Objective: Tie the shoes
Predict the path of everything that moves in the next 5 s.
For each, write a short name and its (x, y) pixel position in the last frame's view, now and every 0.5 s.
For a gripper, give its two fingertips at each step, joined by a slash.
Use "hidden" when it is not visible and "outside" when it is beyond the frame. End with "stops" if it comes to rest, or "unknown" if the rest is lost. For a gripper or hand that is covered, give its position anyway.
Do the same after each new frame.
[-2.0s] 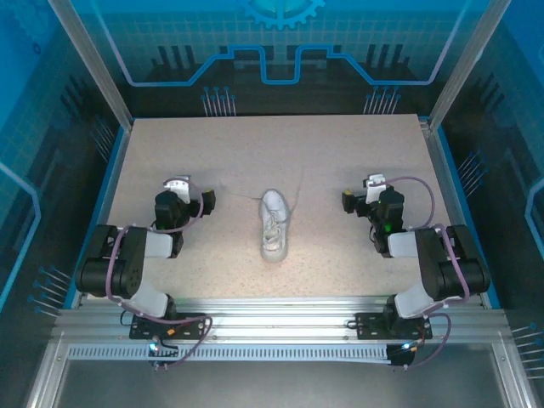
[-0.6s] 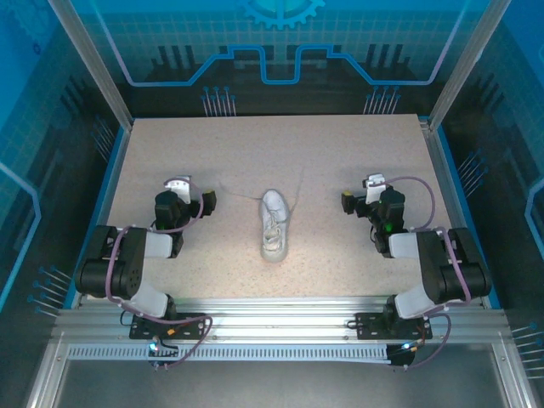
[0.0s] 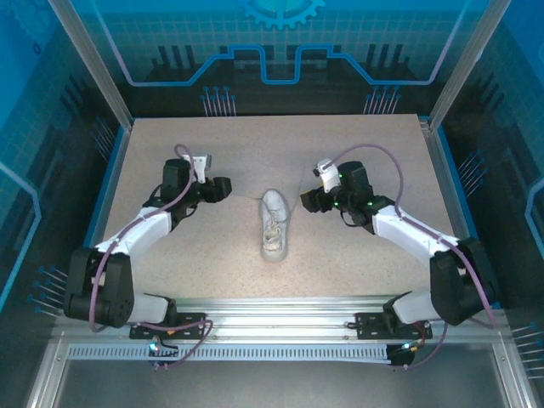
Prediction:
white shoelace end: (248, 197) (248, 197) (248, 197) (250, 197) (254, 196) (258, 196) (262, 197) (267, 199) (273, 203) (279, 207) (284, 207)
white shoelace end: (296, 201) (296, 201) (296, 201) (295, 202) (294, 202) (292, 202) (284, 200) (276, 197) stops
robot's left gripper: (214, 183)/(229, 183) (250, 211)/(255, 210) (248, 208)/(259, 203) (256, 208)/(266, 201) (260, 199)/(260, 199) (261, 188)/(261, 188) (266, 193)/(266, 193) (267, 195)/(267, 195) (277, 203)/(277, 203) (282, 210)/(282, 210) (282, 212)/(282, 212)
robot's right gripper: (304, 195)/(320, 186) (292, 213)/(299, 212) (286, 216)/(299, 219) (286, 217)/(291, 219) (289, 208)/(289, 208) (286, 197)/(286, 197) (280, 194)/(280, 194) (272, 194)/(276, 193) (293, 182)/(304, 185) (271, 197)/(283, 204) (273, 191)/(275, 192)

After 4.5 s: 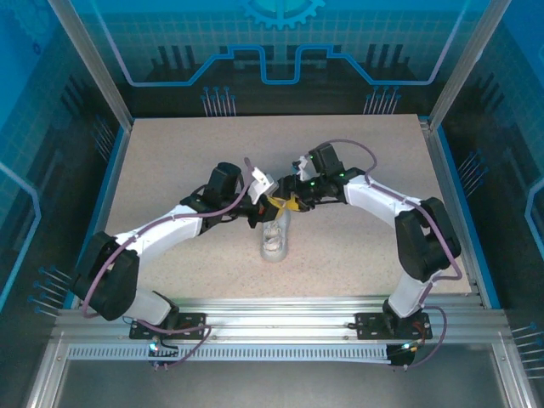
white shoelace end: (279, 207) (284, 207) (289, 208) (290, 210) (292, 212) (292, 213) (292, 213) (290, 212) (286, 210) stops
white shoelace end: (277, 195) (277, 193) (277, 192) (277, 192) (277, 192) (277, 192) (277, 192) (273, 188) (266, 181) (259, 175) (256, 173)
robot's left gripper: (282, 210)/(282, 210) (283, 212)/(283, 212) (288, 210)/(288, 210) (286, 215)/(286, 215) (282, 214)/(282, 214) (281, 216)/(281, 216) (282, 217)/(282, 217) (279, 219)/(279, 219) (275, 218)/(275, 218) (268, 206)/(268, 206) (270, 198)/(270, 198)
robot's right gripper: (271, 197)/(282, 205) (274, 191)/(275, 192) (298, 198)/(298, 198) (307, 218)/(315, 222) (313, 215)/(320, 218) (293, 181)/(305, 184) (284, 190)/(294, 190) (292, 191)/(292, 191) (272, 161)/(272, 161) (252, 153)/(252, 153) (246, 148)/(246, 148)

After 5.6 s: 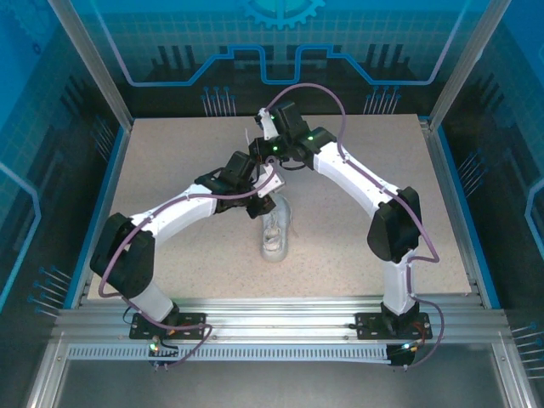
white shoelace end: (258, 176) (258, 174) (259, 179) (262, 181) (264, 182) (266, 183) (265, 191) (264, 200) (261, 203) stops
robot's left gripper: (269, 199)/(272, 204) (273, 200)/(279, 207) (258, 198)/(267, 201) (262, 197)/(271, 199) (265, 206)/(276, 206) (268, 215)/(277, 213) (272, 212)/(273, 212) (268, 212)/(270, 212) (263, 208)/(270, 206) (260, 208)/(266, 205) (252, 191)/(260, 191)
robot's right gripper: (251, 154)/(251, 154) (250, 150)/(250, 150) (255, 155)/(255, 155) (257, 157)/(257, 157) (266, 160)/(266, 160) (267, 162)/(267, 162) (261, 163)/(273, 161) (274, 196)/(283, 197) (273, 208)/(279, 209) (273, 217)/(279, 218) (273, 217)/(278, 218)

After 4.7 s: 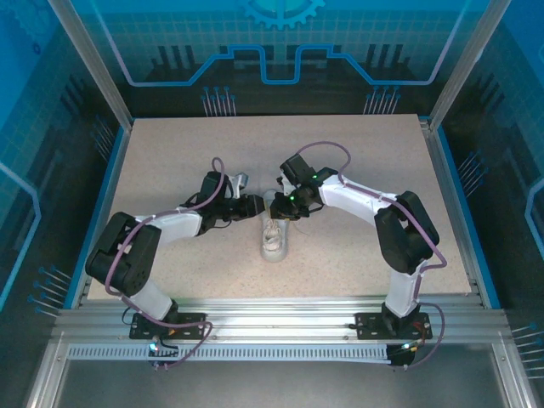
white shoelace end: (260, 204) (260, 203) (260, 202) (261, 203) (262, 205) (264, 208) (267, 212) (269, 210) (269, 211) (268, 212) (267, 214)
robot's left gripper: (259, 207)/(265, 205) (256, 188)/(264, 190) (259, 197)/(266, 199) (259, 199)/(267, 201) (263, 201)/(270, 203) (265, 205)/(272, 210) (266, 207)/(273, 213) (271, 207)/(271, 207) (271, 213)/(271, 213) (271, 219)/(271, 219) (266, 216)/(266, 216)
robot's right gripper: (274, 217)/(279, 218) (271, 217)/(277, 217) (272, 216)/(273, 216) (274, 216)/(274, 216) (275, 212)/(275, 212) (276, 213)/(276, 213) (277, 212)/(277, 212) (277, 210)/(277, 210) (281, 208)/(281, 208) (280, 207)/(280, 207) (279, 208)/(286, 205)

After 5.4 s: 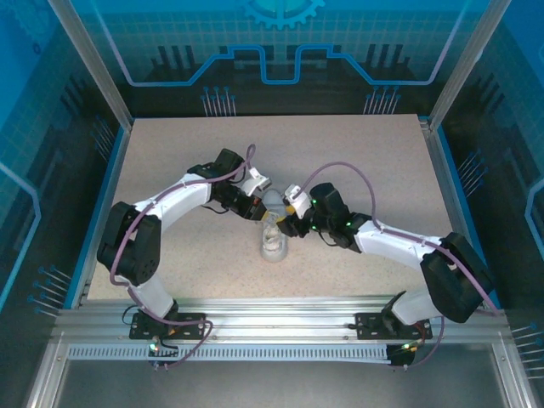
robot's right gripper: (278, 220)/(287, 210) (272, 222)/(278, 208) (268, 217)/(269, 214) (269, 224)/(269, 223) (271, 222)/(271, 222) (270, 228)/(270, 225) (274, 217)/(276, 213) (267, 228)/(276, 220) (265, 220)/(274, 215) (277, 211)/(283, 208) (274, 211)/(281, 208)

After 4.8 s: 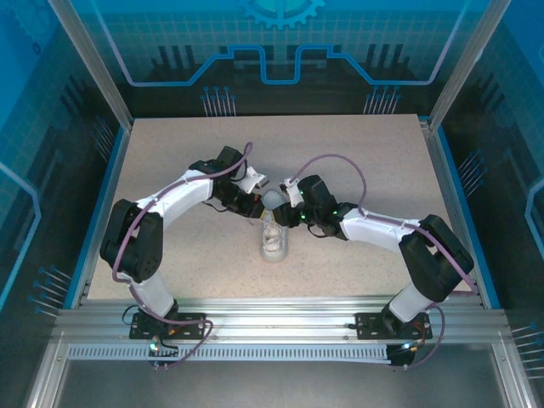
robot's right gripper: (275, 212)/(281, 209) (274, 215)/(277, 213) (266, 214)/(267, 214) (267, 213)/(267, 213) (267, 217)/(267, 217) (271, 218)/(273, 217) (273, 217)/(279, 215) (272, 217)/(278, 214) (271, 216)/(273, 215) (269, 214)/(269, 214) (271, 212)/(274, 210)

